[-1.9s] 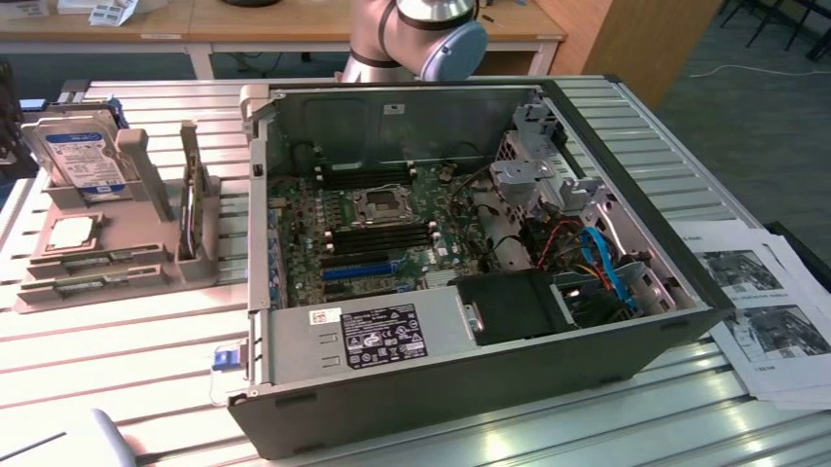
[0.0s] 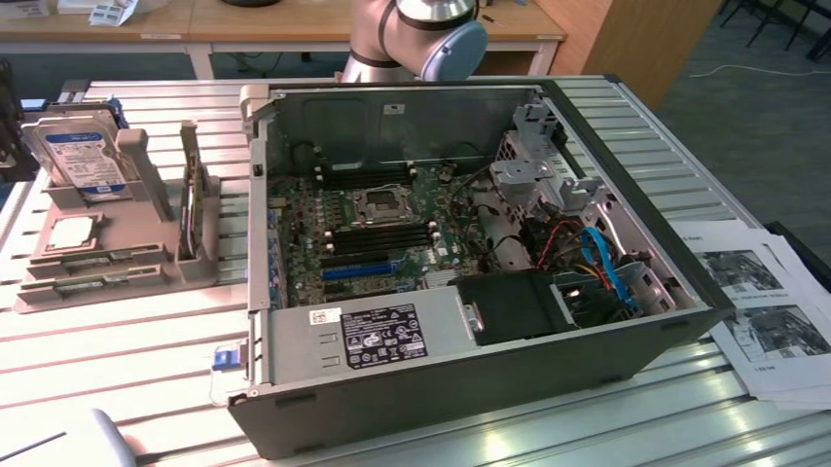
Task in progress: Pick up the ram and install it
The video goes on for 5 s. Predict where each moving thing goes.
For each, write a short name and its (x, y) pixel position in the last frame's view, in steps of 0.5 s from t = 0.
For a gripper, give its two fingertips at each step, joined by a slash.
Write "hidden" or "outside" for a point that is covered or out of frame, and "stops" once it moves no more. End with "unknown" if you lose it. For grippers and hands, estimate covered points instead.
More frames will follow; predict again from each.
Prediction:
black robot gripper: (25, 178)/(32, 166) (24, 179)/(32, 167) (23, 180)/(31, 169) (22, 184)/(30, 171) (23, 187)/(30, 174) (25, 189)/(31, 176) (27, 194)/(34, 181) (30, 198)/(36, 185) (34, 204)/(40, 191) (36, 206)/(42, 193) (38, 210)/(44, 197)

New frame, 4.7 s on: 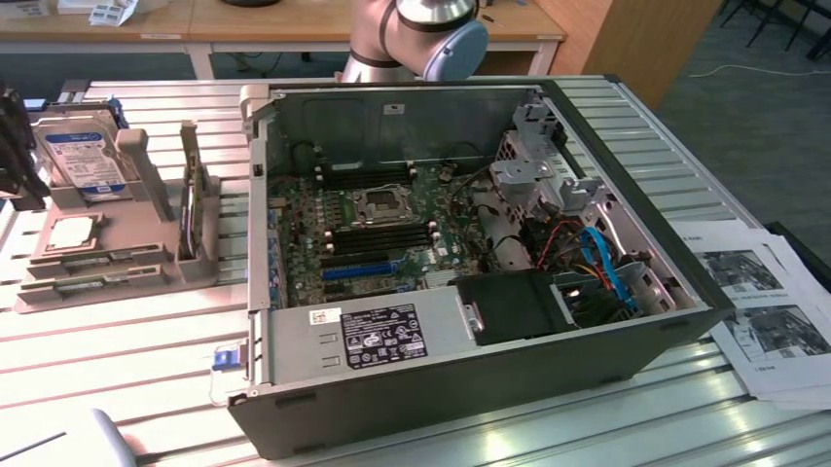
black robot gripper: (36, 208)/(43, 195) (39, 212)/(45, 198) (41, 215)/(47, 201) (42, 218)/(48, 204) (43, 221)/(50, 207) (44, 224)/(51, 210) (45, 227)/(52, 213) (44, 232)/(51, 217) (43, 236)/(50, 222) stops

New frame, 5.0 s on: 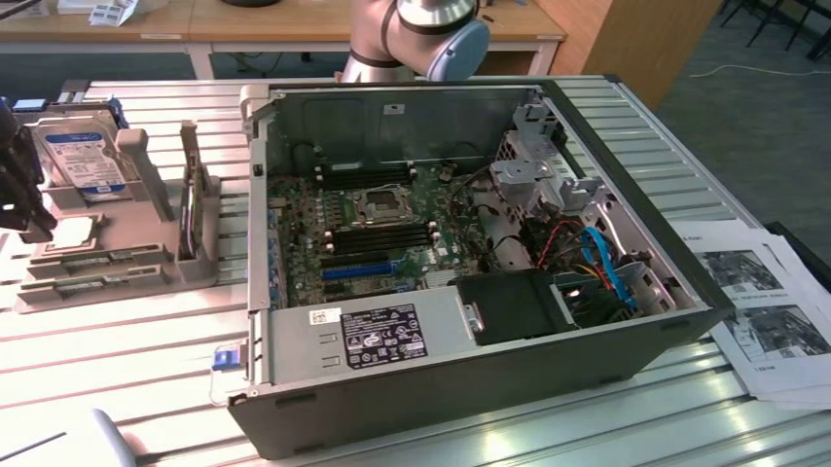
black robot gripper: (44, 240)/(51, 226) (48, 246)/(53, 231) (51, 251)/(55, 235) (54, 255)/(58, 239) (56, 260)/(60, 244) (59, 265)/(62, 248) (61, 269)/(64, 252) (63, 272)/(66, 255) (64, 274)/(67, 258) stops

